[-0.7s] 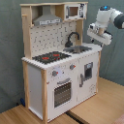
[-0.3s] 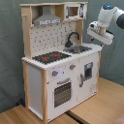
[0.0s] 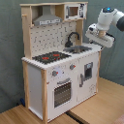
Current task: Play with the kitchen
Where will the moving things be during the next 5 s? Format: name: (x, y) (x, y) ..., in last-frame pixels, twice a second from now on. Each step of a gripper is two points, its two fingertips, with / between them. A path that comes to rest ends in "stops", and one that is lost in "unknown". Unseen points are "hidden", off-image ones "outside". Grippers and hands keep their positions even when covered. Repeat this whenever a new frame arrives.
white robot gripper: (90, 43)/(101, 50) (90, 48)/(102, 54) (91, 54)/(103, 59) (91, 60)/(105, 64) (93, 67)/(107, 70) (95, 74)/(109, 75) (97, 80)/(111, 80) (99, 86)/(112, 85) (101, 91)/(114, 88) (102, 95)/(114, 91) (103, 99)/(115, 94)

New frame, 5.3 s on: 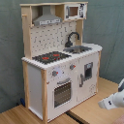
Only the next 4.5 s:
white robot gripper: (103, 101)/(115, 96) (104, 103)/(115, 98) (103, 104)/(115, 98) (103, 104)/(114, 98) (102, 103)/(113, 98) (101, 102)/(112, 97) (99, 101)/(110, 96) (98, 99)/(109, 94) (97, 97)/(108, 92) (96, 94)/(106, 89)

